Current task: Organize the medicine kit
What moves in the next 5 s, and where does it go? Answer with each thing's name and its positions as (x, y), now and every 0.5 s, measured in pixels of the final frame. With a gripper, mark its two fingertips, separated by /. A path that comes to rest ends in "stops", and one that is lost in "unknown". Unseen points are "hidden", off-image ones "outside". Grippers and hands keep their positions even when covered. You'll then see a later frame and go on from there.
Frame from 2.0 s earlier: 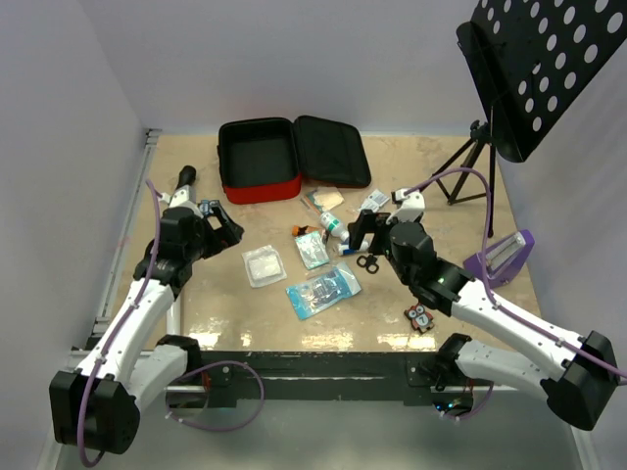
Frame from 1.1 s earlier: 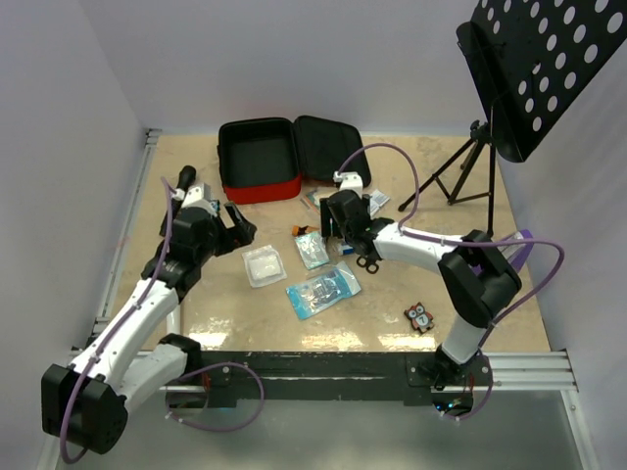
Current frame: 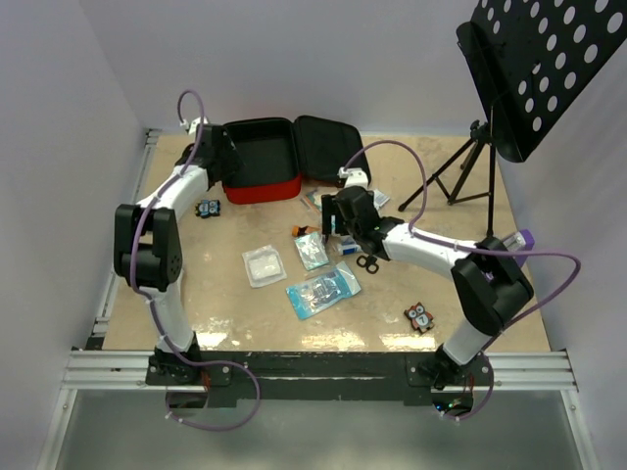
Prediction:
red and black zip case: (292, 160) (294, 168) (296, 186) (285, 191) (285, 191) (288, 192) (290, 194) (292, 195) (300, 198) (308, 203) (308, 203)
white bottle with green label: (334, 225) (334, 227) (335, 229) (332, 229) (332, 228) (333, 227) (334, 224) (329, 219) (303, 208) (278, 194) (263, 196)
amber bottle with orange cap: (310, 234) (310, 235) (310, 236) (311, 240) (309, 244) (303, 253) (301, 257) stops
small teal packet: (312, 251) (312, 251) (312, 252) (310, 252) (306, 257) (298, 270) (293, 276) (292, 278) (291, 281) stops
small white printed sachet: (374, 203) (377, 207) (383, 215) (382, 215) (381, 216) (381, 216) hidden hidden hidden (378, 238) (378, 238)
robot's left gripper: (215, 176)/(237, 165) (223, 188)/(227, 186) (224, 214)/(226, 214) (220, 231)/(222, 230) (230, 229)/(232, 228) (226, 229)/(228, 228) (223, 229)/(225, 227) (224, 231)/(226, 230) (232, 231)/(234, 230) (231, 221)/(243, 216) (209, 213)/(217, 207)
robot's right gripper: (326, 220)/(353, 216) (327, 216)/(354, 213) (334, 232)/(361, 229) (332, 235)/(359, 232) (326, 233)/(352, 229) (329, 238)/(344, 235) (334, 231)/(348, 229) (329, 223)/(343, 220) (305, 211)/(317, 206) (278, 195)/(290, 190) (261, 197)/(272, 193)

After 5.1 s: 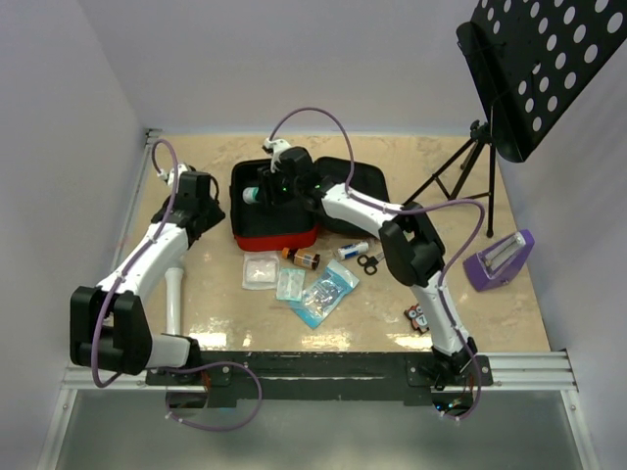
red and black zip case: (308, 203) (308, 203) (308, 203) (308, 203) (314, 201) (321, 199) stops
white bottle with green label: (260, 196) (286, 189) hidden (291, 183) (296, 182) (303, 180) hidden (304, 179) stops
robot's left gripper: (209, 219)/(218, 214) (218, 220)/(225, 215) (219, 220)/(226, 215) (221, 220)/(228, 216) (227, 218)/(234, 214) (228, 217)/(234, 213) (226, 217)/(233, 213) (229, 228)/(238, 222) stops
robot's right gripper: (259, 196)/(271, 192) (278, 187)/(297, 182) (284, 187)/(303, 181) (295, 182)/(298, 181) (297, 190)/(297, 190) (308, 183)/(318, 181) (291, 184)/(309, 180) (304, 263)/(326, 252) (294, 261)/(314, 249) (297, 259)/(309, 252) (299, 263)/(310, 255)

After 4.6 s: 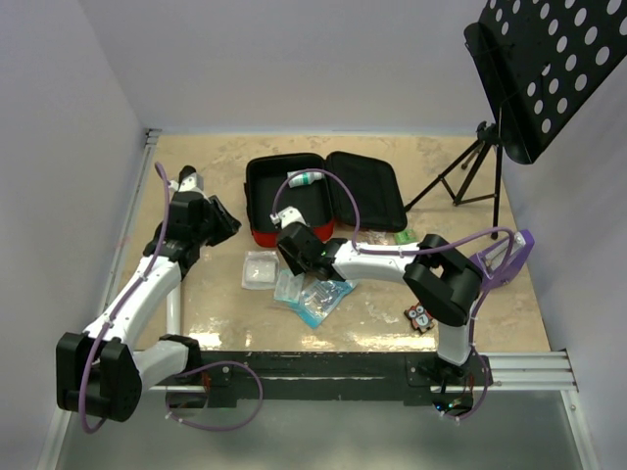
amber bottle with orange cap: hidden hidden (289, 228) (295, 216) (301, 206) (302, 205) (303, 205) hidden hidden hidden hidden
robot's left gripper: (229, 228)/(239, 223) (231, 228)/(240, 223) (230, 226)/(239, 221) (223, 223)/(230, 218) (215, 223)/(221, 217) (215, 223)/(221, 218) (216, 224)/(222, 219) (219, 227)/(225, 223) stops
robot's right gripper: (296, 260)/(309, 252) (299, 263)/(311, 256) (287, 237)/(300, 231) (285, 192)/(297, 198) (295, 197)/(305, 205) (294, 189)/(313, 201) (303, 193)/(319, 191) (288, 212)/(310, 199) (295, 215)/(315, 205) (292, 204)/(311, 202) (292, 197)/(308, 194)

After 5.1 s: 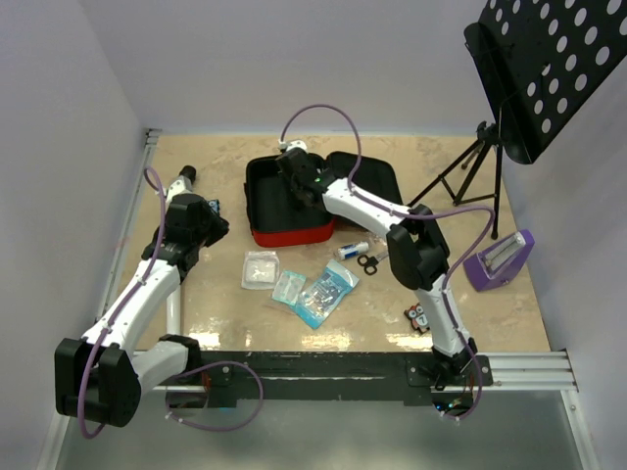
robot's right gripper: (294, 197)/(298, 196) (293, 207)/(293, 207) (297, 190)/(297, 190) (300, 182)/(300, 182) (317, 196)/(317, 196) (317, 199)/(317, 199) (310, 188)/(310, 188) (309, 190)/(312, 189) (278, 172)/(282, 171) (282, 192)/(285, 191) (272, 186)/(279, 184)

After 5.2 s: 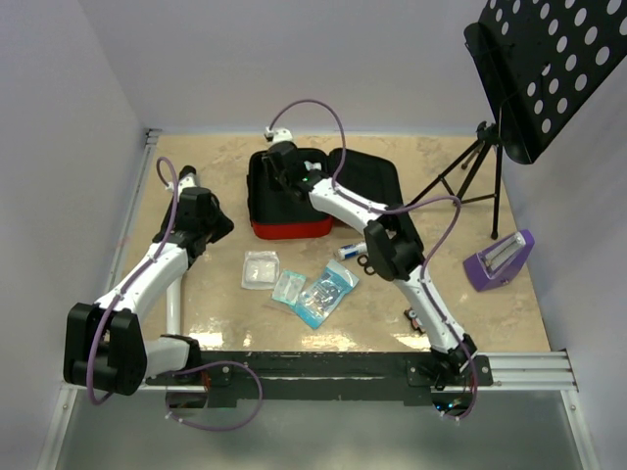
white and blue bandage roll: (353, 251) hidden hidden hidden hidden hidden hidden hidden hidden (303, 205) hidden
robot's right gripper: (269, 178)/(275, 177) (287, 193)/(304, 191) (324, 252)/(357, 250) (337, 253)/(368, 253) (345, 244)/(376, 245) (345, 247)/(366, 246) (340, 250)/(350, 250) (311, 232)/(320, 231) (298, 206)/(305, 206) (284, 192)/(308, 192) (291, 198)/(291, 198)

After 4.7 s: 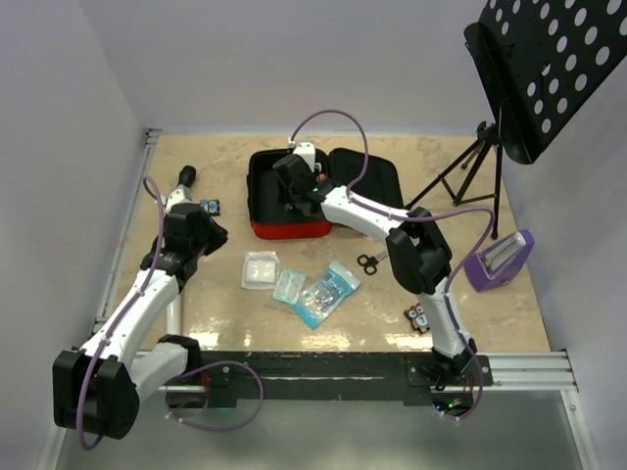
robot's left gripper: (220, 235)/(225, 231) (220, 236)/(226, 233) (222, 237)/(228, 234) (222, 237)/(228, 234) (223, 237)/(228, 234) (223, 237)/(228, 234) (222, 238)/(228, 234) (218, 236)/(224, 233) (221, 245)/(227, 241) stops
robot's right gripper: (286, 193)/(304, 192) (289, 201)/(289, 201) (295, 214)/(295, 214) (294, 190)/(295, 189) (297, 203)/(297, 203) (310, 199)/(310, 199) (310, 196)/(317, 195) (323, 226)/(348, 225) (332, 279)/(357, 282) (325, 284)/(341, 289) (336, 290)/(336, 290)

